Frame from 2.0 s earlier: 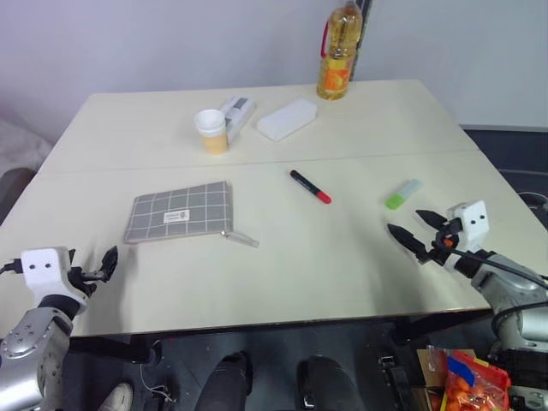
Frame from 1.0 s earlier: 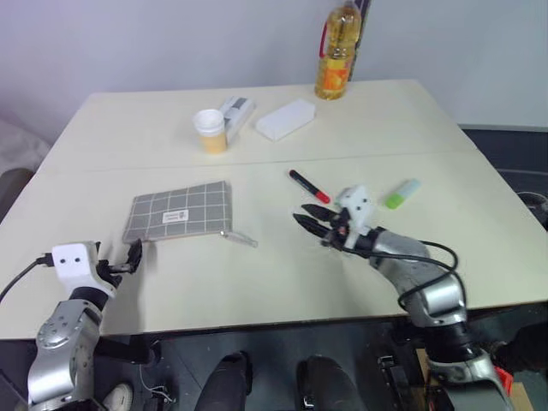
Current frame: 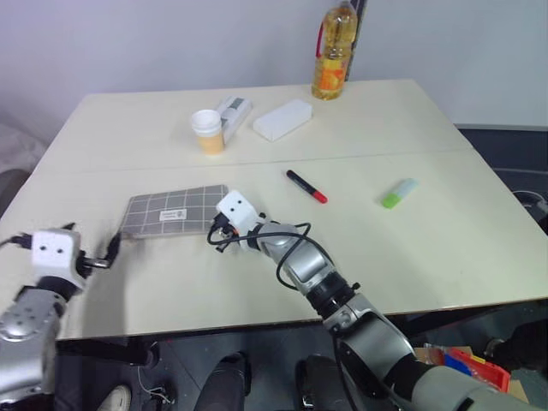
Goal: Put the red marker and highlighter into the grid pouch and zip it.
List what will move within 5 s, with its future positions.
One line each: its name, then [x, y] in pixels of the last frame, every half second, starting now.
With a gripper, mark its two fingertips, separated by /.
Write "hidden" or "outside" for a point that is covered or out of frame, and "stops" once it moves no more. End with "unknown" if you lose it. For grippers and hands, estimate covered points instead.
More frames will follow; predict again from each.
gray grid pouch: [176, 212] [174, 212] [176, 212] [195, 213] [218, 217] [226, 217] [227, 218] [227, 217] [221, 213] [206, 206] [210, 206]
left gripper: [74, 223]/[120, 231] [96, 210]/[123, 241] [136, 203]/[146, 234] [167, 216]/[174, 233] [193, 223]/[209, 242] [200, 229]/[218, 252] [189, 224]/[203, 253] [199, 219]/[207, 246] [207, 226]/[206, 233] [189, 224]/[193, 228] [198, 227]/[201, 230]
right gripper: [213, 224]/[214, 219] [212, 224]/[213, 219] [213, 224]/[214, 219] [233, 216]/[234, 211] [256, 206]/[257, 201] [264, 205]/[265, 200] [264, 211]/[265, 207] [261, 215]/[263, 211] [261, 213]/[266, 206] [267, 198]/[286, 180] [254, 210]/[276, 196]

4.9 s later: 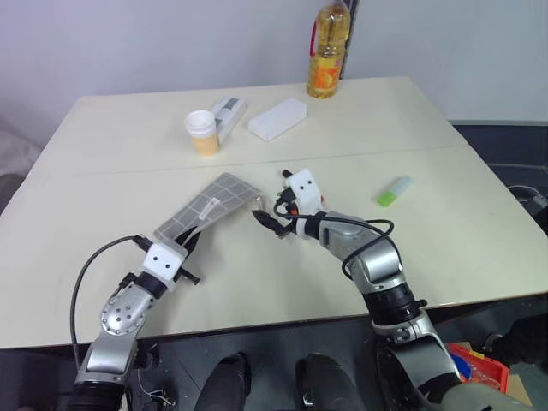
gray grid pouch: [209, 206] [215, 206] [231, 200] [239, 191] [233, 191] [221, 193] [219, 192] [236, 185] [247, 189] [252, 193] [258, 195]
black marker with red cap: [303, 186] [303, 186] [303, 186] [303, 186] [303, 186] [303, 186] [303, 185] [300, 185] [292, 198] [291, 200] hidden
left gripper: [197, 227]/[200, 230] [203, 226]/[206, 230] [217, 216]/[221, 220] [220, 204]/[225, 209] [214, 205]/[218, 209] [203, 209]/[207, 213] [201, 210]/[207, 213] [215, 203]/[220, 207] [226, 205]/[230, 208] [228, 210]/[233, 213] [233, 211]/[238, 214]
right gripper: [252, 211]/[277, 194] [262, 206]/[270, 202] [239, 219]/[241, 217] [220, 221]/[222, 217] [239, 214]/[245, 206] [277, 205]/[287, 191] [303, 193]/[310, 185] [306, 196]/[313, 188] [301, 208]/[308, 198] [305, 209]/[313, 197] [320, 199]/[338, 181]

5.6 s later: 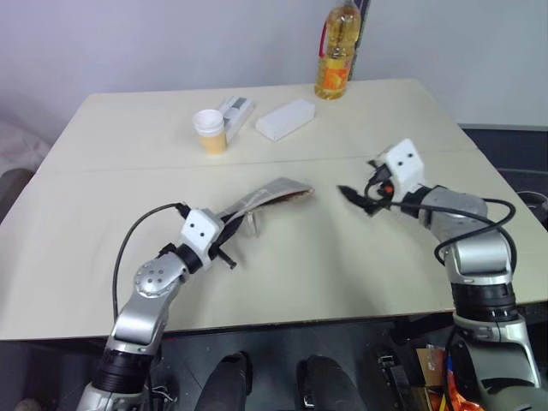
gray grid pouch: [265, 198] [271, 193] [267, 191] [256, 185] [262, 190] [272, 205] [280, 181] [288, 158] [295, 155] [290, 163] [284, 171]
green highlighter: hidden [400, 192] [378, 182] [309, 182] [306, 201] [301, 208] hidden hidden hidden hidden hidden
left gripper: [240, 212]/[245, 215] [249, 211]/[254, 214] [243, 207]/[248, 210] [231, 199]/[235, 203] [235, 203]/[240, 207] [244, 215]/[248, 220] [254, 192]/[258, 197] [263, 170]/[267, 173] [268, 168]/[271, 171] [261, 177]/[264, 180] [254, 187]/[257, 189]
right gripper: [337, 187]/[368, 162] [378, 188]/[402, 186] [369, 191]/[385, 188] [311, 197]/[324, 184] [311, 214]/[322, 200] [313, 218]/[320, 203] [301, 210]/[313, 191] [289, 203]/[307, 179] [292, 190]/[310, 170] [319, 168]/[330, 155] [346, 146]/[350, 140]

